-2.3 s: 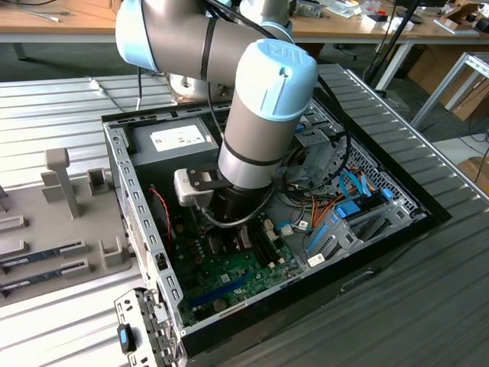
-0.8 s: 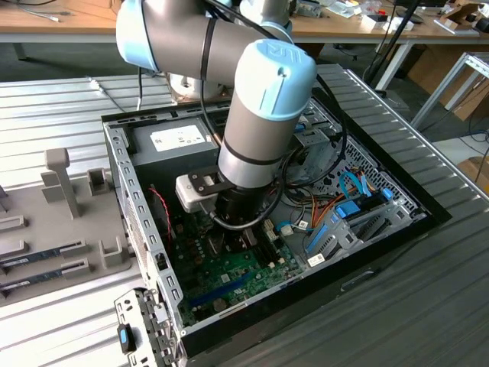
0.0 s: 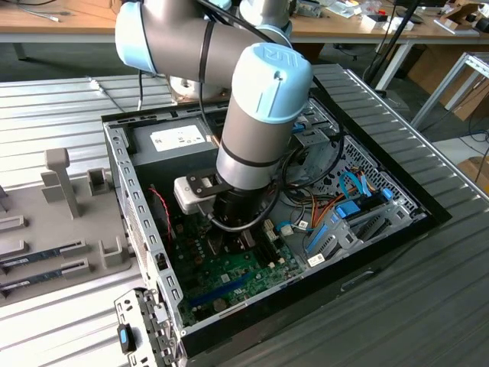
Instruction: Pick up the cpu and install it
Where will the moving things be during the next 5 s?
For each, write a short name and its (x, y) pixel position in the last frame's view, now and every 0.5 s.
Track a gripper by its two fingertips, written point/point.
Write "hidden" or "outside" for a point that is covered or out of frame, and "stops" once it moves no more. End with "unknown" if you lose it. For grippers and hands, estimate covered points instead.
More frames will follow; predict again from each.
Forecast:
gripper: (218, 238)/(225, 252) (217, 239)/(224, 253) (217, 239)/(224, 253) (216, 237)/(225, 254) (215, 235)/(226, 256) (215, 231)/(226, 252) (222, 228)/(233, 249) (230, 227)/(239, 244) (238, 225)/(238, 226) (236, 221)/(237, 221) (236, 220)/(236, 221)

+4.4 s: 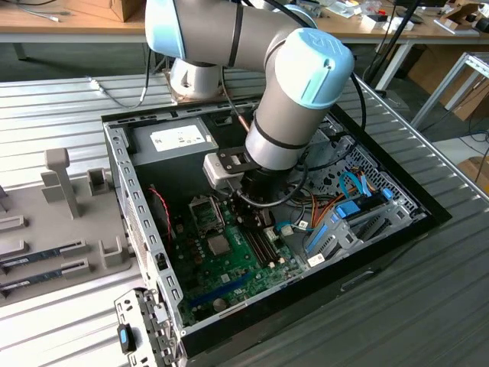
gripper: (236, 221)/(237, 222) (237, 220)/(237, 221) (235, 216)/(235, 217) (232, 208)/(232, 208) (231, 203)/(231, 204) (232, 203)/(232, 204) (234, 203)/(234, 203) (231, 201)/(231, 201) (229, 197)/(229, 197) (226, 194)/(226, 194) (224, 192)/(224, 192)

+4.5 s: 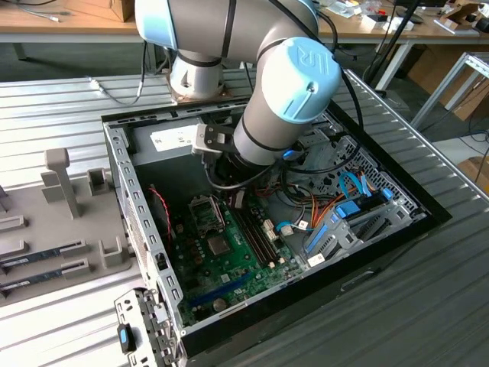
gripper: (226, 194)/(226, 194) (224, 192)/(224, 192) (222, 192)/(222, 192) (221, 191)/(221, 191) (219, 190)/(219, 190) stops

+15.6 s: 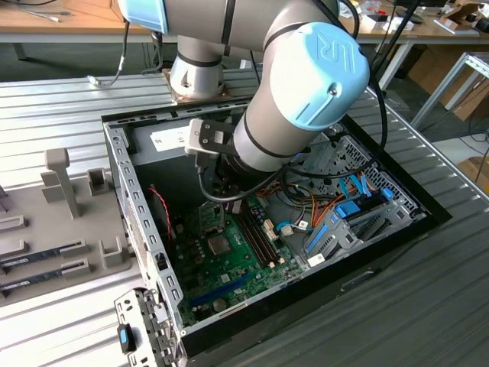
metal CPU socket cover frame: (211, 217) (211, 217) (211, 218) (212, 219) (213, 225) (216, 239) (218, 244) stops
gripper: (224, 193)/(224, 193) (223, 191)/(223, 191) (224, 191)/(224, 191) (226, 195)/(226, 196) (228, 200)/(228, 200) (229, 202)/(229, 203) (231, 202)/(231, 203) (237, 200)/(237, 200) (232, 189)/(232, 190) (228, 181)/(228, 182) (225, 186)/(225, 187)

